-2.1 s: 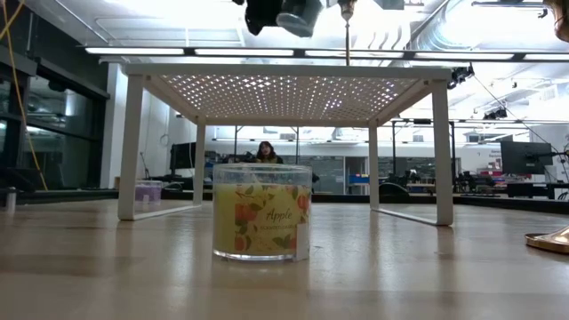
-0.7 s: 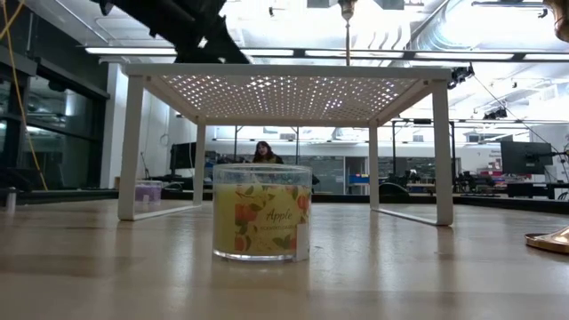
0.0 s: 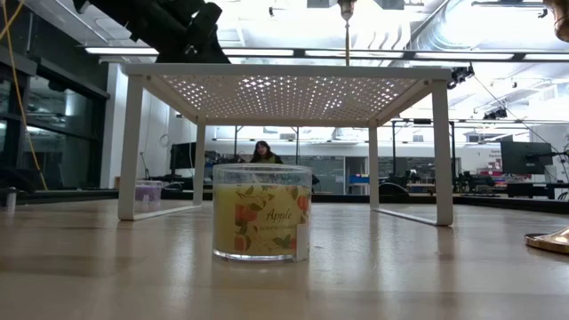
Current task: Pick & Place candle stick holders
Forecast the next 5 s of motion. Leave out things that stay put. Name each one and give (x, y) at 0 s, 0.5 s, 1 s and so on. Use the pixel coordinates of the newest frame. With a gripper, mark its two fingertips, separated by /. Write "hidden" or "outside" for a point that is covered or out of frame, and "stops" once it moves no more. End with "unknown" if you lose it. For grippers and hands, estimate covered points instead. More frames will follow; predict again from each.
robot's left gripper: (223, 83)/(237, 75) (222, 87)/(237, 77) (220, 92)/(235, 83) (222, 101)/(238, 93) (220, 104)/(241, 93) (198, 79)/(215, 64) (140, 93)/(158, 87) (118, 128)/(145, 123) (116, 163)/(148, 157) (129, 171)/(156, 166) (126, 182)/(145, 180)

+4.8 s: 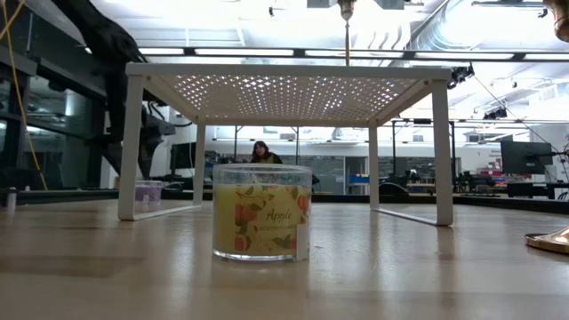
purple candle in glass: (148, 191) (148, 191) (148, 191) (148, 191) (148, 191) (147, 190) (145, 187) (147, 155) hidden (211, 39) (244, 40)
robot's left gripper: (127, 179)/(147, 177) (123, 183)/(140, 181) (127, 183)/(139, 182) (129, 183)/(138, 182) (131, 184)/(139, 183) (134, 184)/(137, 183) (133, 183)/(133, 183) (142, 151)/(142, 151) (168, 91)/(168, 91) (202, 39)/(202, 39) (236, 41)/(236, 41)
robot's right gripper: outside outside/(407, 0) outside/(407, 0) outside/(407, 0) outside/(407, 0) outside/(408, 0) outside/(410, 0) outside outside outside outside/(483, 14)

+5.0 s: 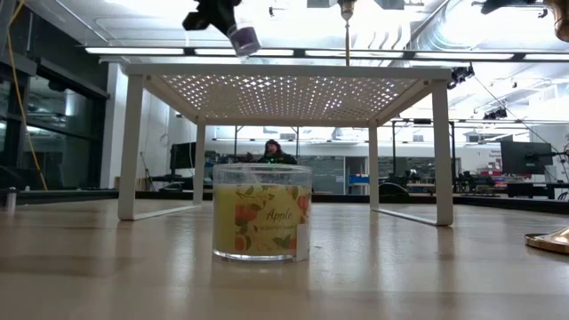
purple candle in glass: (244, 40) (265, 54) hidden hidden hidden hidden hidden hidden hidden hidden hidden
robot's left gripper: (236, 41)/(236, 41) (258, 59)/(258, 59) (255, 74)/(255, 74) (255, 72)/(255, 72) (256, 83)/(256, 83) (249, 85)/(249, 85) (250, 85)/(250, 85) (251, 85)/(251, 85) (257, 83)/(257, 83) (257, 90)/(257, 90) (250, 90)/(250, 90)
robot's right gripper: outside/(483, 14) (499, 12)/(490, 27) (502, 12)/(492, 27) (498, 11)/(489, 26) (496, 9)/(487, 24) (495, 6)/(487, 22) stops

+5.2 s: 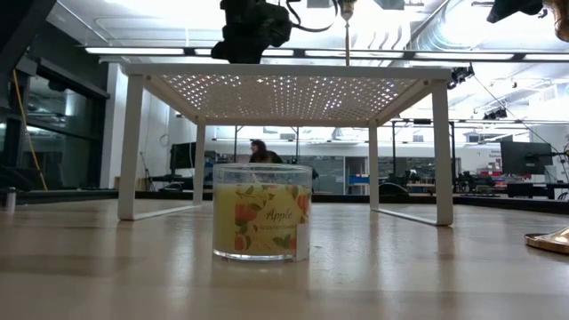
yellow apple candle in glass: (262, 212) (262, 212) (262, 212) (262, 212) (262, 212) (262, 212) (262, 212) (262, 212) (262, 212) (261, 202) (254, 154)
robot's left gripper: (249, 91)/(251, 90) (248, 86)/(255, 81) (244, 58)/(251, 51) (238, 26)/(247, 15) (213, 53)/(230, 39) (221, 73)/(244, 50) (185, 139)/(209, 124) (194, 149)/(223, 135) (196, 148)/(242, 131) (189, 173)/(237, 160) (181, 189)/(212, 183)
robot's right gripper: (499, 4)/(490, 21) (503, 3)/(493, 20) (504, 3)/(494, 21) (508, 2)/(497, 21) (507, 2)/(497, 21) (510, 2)/(499, 21) stops

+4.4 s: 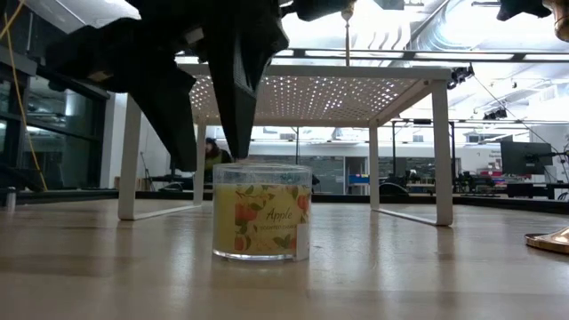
yellow apple candle in glass: (262, 212) (255, 164) (248, 116) (241, 68) (261, 49) (281, 30) (286, 15) (206, 10) (203, 49) (218, 65) (225, 74)
robot's left gripper: (189, 166)/(236, 153) (175, 190)/(216, 182) (196, 186)/(198, 185) (200, 72)/(200, 72) outside (261, 4)/(261, 4) (267, 17)/(267, 17) (192, 10)/(192, 10) (184, 44)/(184, 44) (206, 61)/(206, 61) (211, 74)/(211, 74)

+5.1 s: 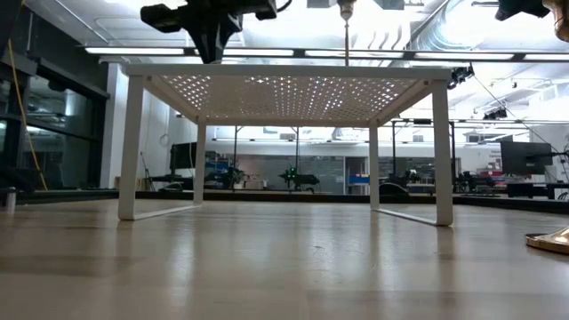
robot's left gripper: (212, 75)/(212, 75) (211, 75)/(213, 75) (205, 71)/(217, 69) outside outside outside outside outside outside outside outside
robot's right gripper: outside/(499, 18) outside/(499, 18) outside/(501, 18) outside/(507, 18) outside/(506, 18) outside/(513, 17) outside/(514, 17) outside/(514, 17) outside/(506, 18) stops

